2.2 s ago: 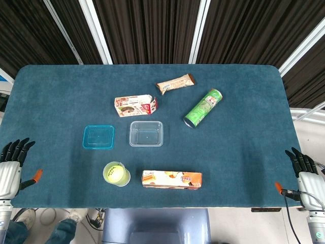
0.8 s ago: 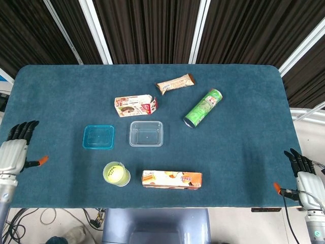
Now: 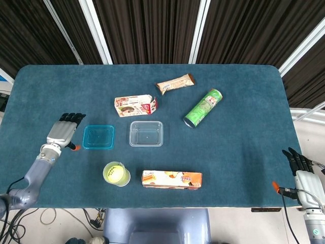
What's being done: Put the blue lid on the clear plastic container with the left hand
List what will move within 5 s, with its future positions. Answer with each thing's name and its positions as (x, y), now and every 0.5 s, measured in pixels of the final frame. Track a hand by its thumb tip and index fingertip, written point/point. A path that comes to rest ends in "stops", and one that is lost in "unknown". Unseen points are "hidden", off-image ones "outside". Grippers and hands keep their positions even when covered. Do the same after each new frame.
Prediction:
blue plastic lid: (99, 137) (99, 137) (99, 137) (99, 137) (99, 137) (100, 137) (99, 137) (97, 135) (95, 130) (102, 124) (122, 122)
left robot hand: (79, 147)/(85, 115) (87, 148)/(95, 118) (91, 150)/(100, 120) (95, 151)/(103, 121) (95, 151)/(105, 121) (96, 151)/(106, 121) (96, 150)/(106, 121) (94, 149)/(103, 120) (93, 145)/(101, 115) (99, 139)/(108, 107) (117, 137)/(127, 104)

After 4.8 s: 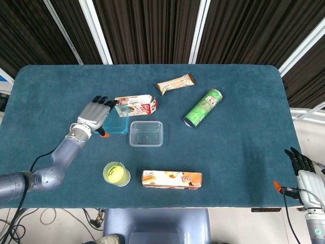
blue plastic lid: (112, 120) (134, 124) (144, 129) (147, 131) (149, 133) stops
left robot hand: (108, 135)/(118, 102) (129, 140)/(139, 108) (139, 142)/(148, 112) (142, 145)/(153, 115) (143, 147)/(155, 117) stops

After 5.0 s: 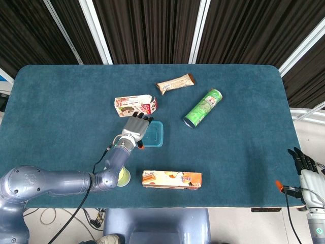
left robot hand: (143, 147)/(153, 118) (143, 148)/(153, 119) (142, 148)/(152, 118) (140, 148)/(152, 118) (140, 149)/(153, 120) (143, 143)/(155, 117) (151, 129)/(157, 119) (153, 126)/(155, 123) (156, 125)/(156, 124) (158, 127)/(158, 126) (158, 128)/(159, 126)

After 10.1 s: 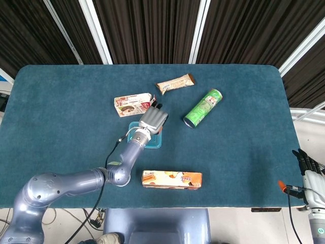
left robot hand: (161, 129)/(162, 127) (154, 134)/(155, 132) (155, 140)/(157, 138) (157, 144)/(158, 142) (157, 146)/(158, 144) (155, 146)/(156, 144) stops

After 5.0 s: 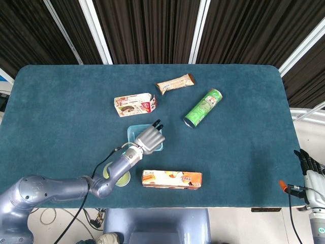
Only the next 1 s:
left robot hand: (155, 148)/(157, 146) (154, 143)/(156, 141) (140, 136)/(153, 113)

